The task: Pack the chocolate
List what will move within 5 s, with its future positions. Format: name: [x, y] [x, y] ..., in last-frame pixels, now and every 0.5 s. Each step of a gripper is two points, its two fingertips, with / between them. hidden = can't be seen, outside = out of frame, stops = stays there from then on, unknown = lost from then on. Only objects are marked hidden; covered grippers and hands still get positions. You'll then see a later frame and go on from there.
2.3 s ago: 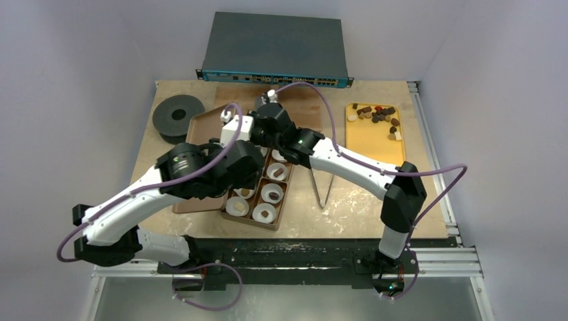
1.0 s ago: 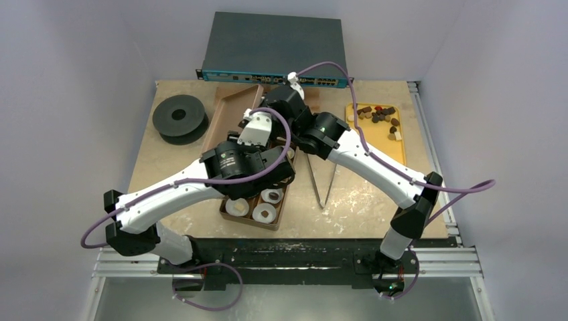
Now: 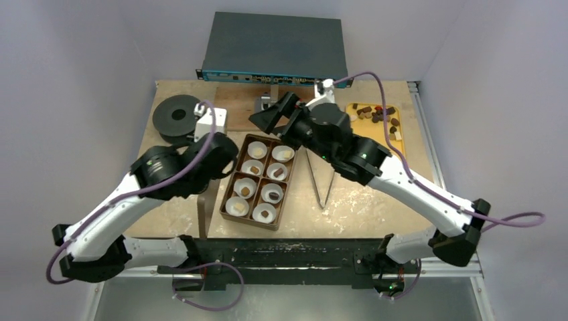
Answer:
rose-gold box lid: [206, 173] [223, 154] [242, 142] [258, 144] [267, 158] [267, 172] [260, 179] stops
robot's left gripper: [212, 159]/[217, 159] [209, 146]/[213, 146] [220, 134]/[222, 133] [236, 133]/[237, 131] [238, 155]/[240, 152] [213, 171]/[226, 163] [210, 166]/[224, 159] [205, 162]/[218, 155] [211, 165]/[223, 159] [217, 169]/[228, 163] [218, 170]/[229, 164]
robot's right gripper: [253, 116]/[272, 127] [275, 150]/[287, 156] [282, 146]/[282, 148] [282, 146]/[281, 148] [285, 156]/[284, 156] [281, 165]/[281, 166] [267, 164]/[267, 166] [264, 166]/[264, 167] [268, 169]/[268, 170] stops

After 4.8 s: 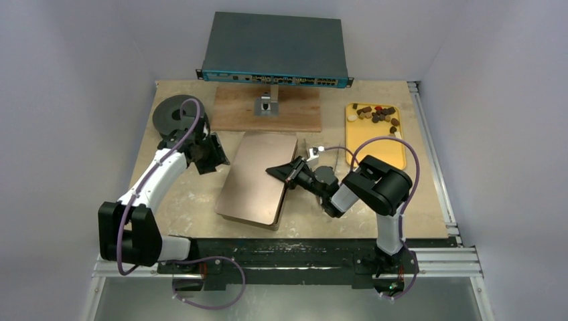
robot's left gripper: [217, 169]/[228, 163] [218, 170]/[229, 164] [223, 173]/[234, 167] [227, 174]/[238, 169] [231, 175]/[243, 170] [234, 174]/[246, 170] [233, 174]/[245, 170] [229, 173]/[241, 170] [228, 159]/[240, 155] [226, 151]/[238, 147] [225, 146]/[237, 142]
robot's right gripper: [268, 170]/[268, 171] [267, 169]/[267, 170] [271, 171]/[272, 174] [278, 171]/[279, 175] [289, 174]/[291, 179] [288, 168]/[296, 174] [280, 176]/[290, 182] [277, 174]/[288, 179] [279, 150]/[291, 156] [277, 145]/[290, 150] [278, 138]/[288, 143]

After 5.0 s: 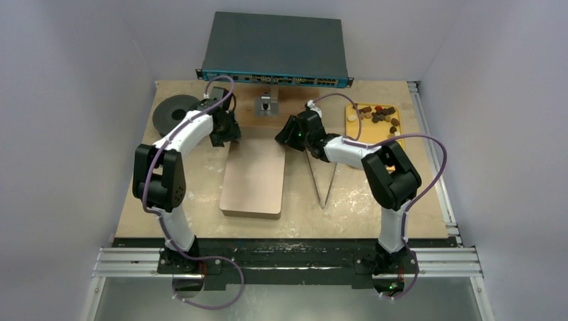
rose-gold box lid: [254, 172] [250, 172] [240, 190] stops
chocolate box with paper cups: [254, 176] [250, 176] [241, 193] stops
robot's left gripper: [225, 145]/[236, 141] [225, 144]/[236, 140] [225, 156]/[236, 153] [230, 157]/[241, 154] [230, 157]/[240, 154] [226, 147]/[240, 144] [229, 137]/[239, 136] [235, 151]/[241, 149] [220, 162]/[224, 160] [220, 194]/[222, 193] [211, 150]/[225, 147]
robot's right gripper: [278, 138]/[288, 142] [276, 139]/[282, 141] [269, 176]/[276, 178] [270, 159]/[271, 159] [282, 156]/[282, 156] [283, 151]/[285, 151] [279, 133]/[282, 133] [278, 151]/[280, 151] [278, 154]/[280, 154] [279, 162]/[281, 162] [271, 142]/[287, 141]

